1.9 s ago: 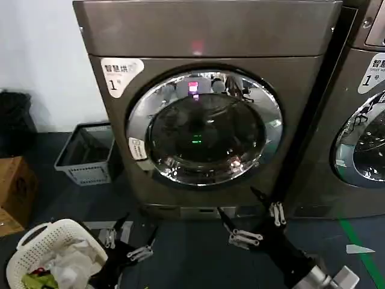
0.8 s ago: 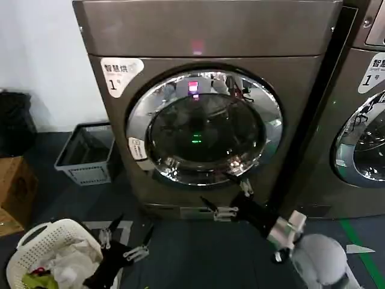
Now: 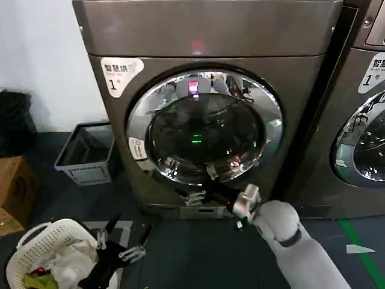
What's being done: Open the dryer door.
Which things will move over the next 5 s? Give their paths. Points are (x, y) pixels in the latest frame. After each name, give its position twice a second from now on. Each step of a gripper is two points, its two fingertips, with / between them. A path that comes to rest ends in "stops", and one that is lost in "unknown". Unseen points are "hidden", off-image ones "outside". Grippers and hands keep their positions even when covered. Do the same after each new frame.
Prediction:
round chrome and glass dryer door: (204, 129) (204, 129) (204, 129) (204, 129) (204, 129) (203, 132) (203, 137) (202, 143) (204, 150) (207, 157) (212, 164)
robot's left gripper: (124, 214)/(148, 223) (121, 214)/(146, 223) (122, 214)/(146, 223) (121, 214)/(145, 223) (120, 214)/(145, 223) (116, 213)/(141, 222) (106, 212)/(130, 220) (84, 205)/(109, 211) (68, 194)/(94, 199) (75, 177)/(99, 182) (92, 167)/(114, 175)
robot's right gripper: (166, 177)/(181, 158) (145, 168)/(160, 150) (135, 166)/(150, 148) (131, 165)/(145, 148) (128, 163)/(142, 147) (120, 177)/(133, 158) (121, 189)/(132, 166) (126, 206)/(133, 180) (139, 225)/(140, 196) (158, 244)/(155, 211) (173, 268)/(166, 232)

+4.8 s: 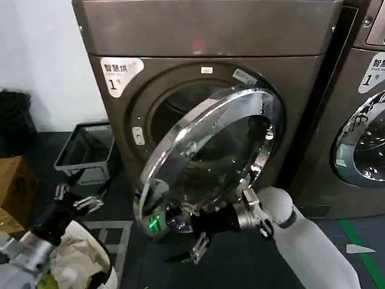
round chrome and glass dryer door: (210, 162) (214, 168) (218, 174) (222, 179) (229, 186) (238, 192) (250, 196) (277, 198) (304, 201) (327, 200) (343, 194)
robot's left gripper: (84, 169)/(107, 175) (109, 168)/(130, 177) (136, 169)/(155, 180) (159, 170)/(177, 185) (179, 176)/(197, 193) (193, 183)/(210, 203) (204, 186)/(219, 208) (225, 195)/(240, 220) (248, 204)/(263, 231) (275, 206)/(291, 233) (306, 208)/(324, 236)
robot's right gripper: (166, 257)/(161, 223) (182, 276)/(174, 238) (202, 273)/(197, 235) (234, 251)/(234, 220) (278, 225)/(286, 202) (330, 199)/(349, 184) outside outside outside outside outside

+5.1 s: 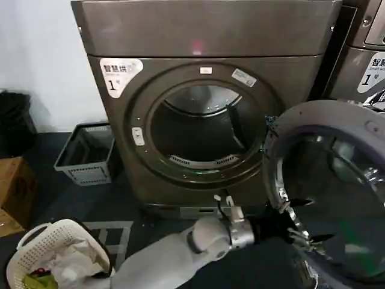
round chrome and glass dryer door: (346, 193) (354, 186) (358, 177) (359, 163) (356, 154) (353, 150) (355, 157) (357, 166) (359, 172) stops
robot's left gripper: (313, 207)/(332, 235) (340, 200)/(360, 229) (356, 190)/(379, 218) (333, 182)/(353, 205) (318, 177)/(336, 198) (316, 174)/(333, 194) (328, 166)/(347, 187) (357, 164)/(380, 191) (320, 155)/(339, 180) (281, 148)/(296, 176) (238, 157)/(248, 186)

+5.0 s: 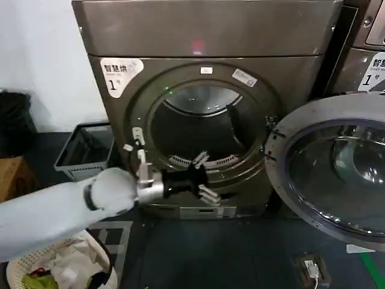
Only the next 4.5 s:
robot's left gripper: (238, 157)/(248, 186) (193, 168)/(200, 194) (146, 193)/(151, 216) (112, 203)/(116, 225) (76, 218)/(79, 241) (53, 237)/(54, 262) (49, 253)/(48, 280) (42, 260)/(38, 288) (42, 256)/(40, 283) (41, 258)/(38, 286)

